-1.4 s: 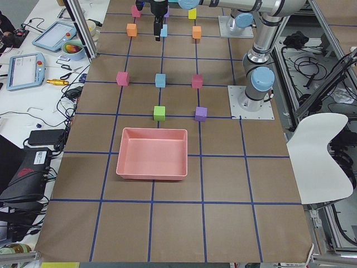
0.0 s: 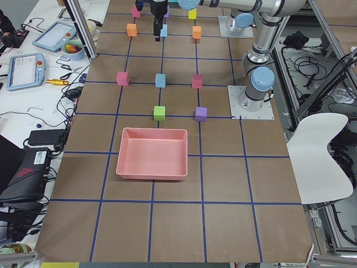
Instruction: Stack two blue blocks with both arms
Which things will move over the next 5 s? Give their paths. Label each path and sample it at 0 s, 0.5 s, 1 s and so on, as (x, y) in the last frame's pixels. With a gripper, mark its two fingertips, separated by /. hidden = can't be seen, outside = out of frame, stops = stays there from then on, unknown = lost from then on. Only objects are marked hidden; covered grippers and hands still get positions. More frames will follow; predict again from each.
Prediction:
light blue block: (163, 31) (163, 31) (163, 31) (163, 31) hidden hidden (163, 31) (169, 33) (176, 36) hidden hidden
left gripper: (158, 41)/(158, 35) (158, 41)/(158, 36) (160, 44)/(159, 39) (163, 50)/(161, 45) (163, 64)/(160, 59) (162, 73)/(160, 67) (161, 82)/(160, 76) (161, 84)/(160, 78) (161, 84)/(160, 78) (159, 83)/(159, 77) (161, 78)/(161, 73)
right gripper: outside outside outside outside (162, 20)/(161, 15) (162, 25)/(161, 21) (162, 31)/(161, 26) (169, 35)/(167, 30) (177, 38)/(176, 33) (184, 44)/(183, 39) (184, 44)/(182, 39)

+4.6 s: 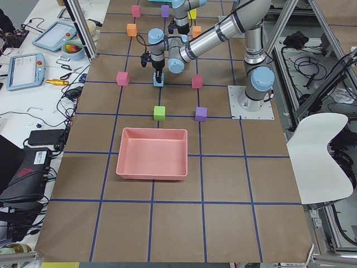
light blue block: (158, 80) (161, 74) (165, 68) (169, 62) (176, 56) (184, 49) (187, 47) stops
left gripper: (159, 83)/(158, 77) (162, 77)/(161, 71) (166, 72)/(165, 66) (170, 65)/(169, 59) (177, 58)/(176, 53) (185, 51)/(184, 46) (188, 49)/(187, 43) (188, 50)/(187, 44) (181, 47)/(181, 41) (167, 38)/(167, 33) (167, 44)/(167, 39)
right gripper: (185, 46)/(184, 41) (183, 43)/(182, 38) (181, 40)/(180, 35) (178, 34)/(176, 29) outside outside outside outside outside outside outside

